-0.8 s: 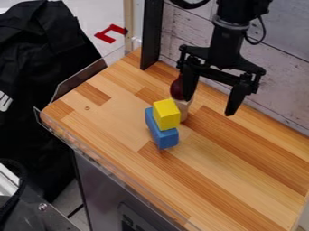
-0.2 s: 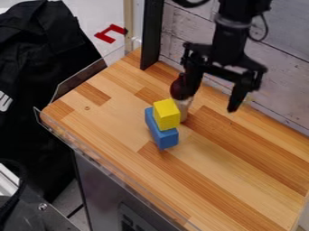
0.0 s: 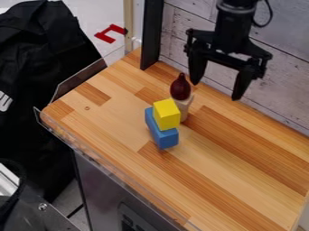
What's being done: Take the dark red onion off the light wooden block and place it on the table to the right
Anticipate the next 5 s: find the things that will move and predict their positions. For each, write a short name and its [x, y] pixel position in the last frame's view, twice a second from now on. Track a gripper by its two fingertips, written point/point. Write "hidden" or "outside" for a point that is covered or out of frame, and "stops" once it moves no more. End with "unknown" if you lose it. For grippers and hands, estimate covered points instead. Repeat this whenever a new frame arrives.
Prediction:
dark red onion: [181, 88] [181, 88] [181, 88] [181, 88] [180, 88] [179, 88] [181, 83] [200, 95] [228, 123] [241, 144] [244, 150]
black robot gripper: [195, 84]/[235, 100] [174, 68]/[211, 82] [160, 71]/[195, 82] [158, 76]/[193, 87] [165, 82]/[189, 89] [172, 83]/[185, 87] [178, 76]/[185, 78] [197, 87]/[204, 90] [225, 115]/[234, 118] [238, 135]/[246, 138] [242, 141]/[250, 144]

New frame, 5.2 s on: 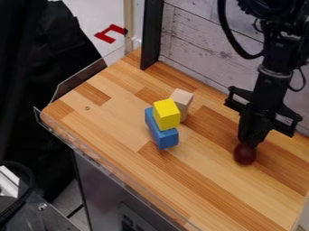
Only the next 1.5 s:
black robot gripper: [243, 143]/[252, 146] [239, 141]/[257, 151] [230, 122]/[269, 141] [198, 97]/[235, 111]

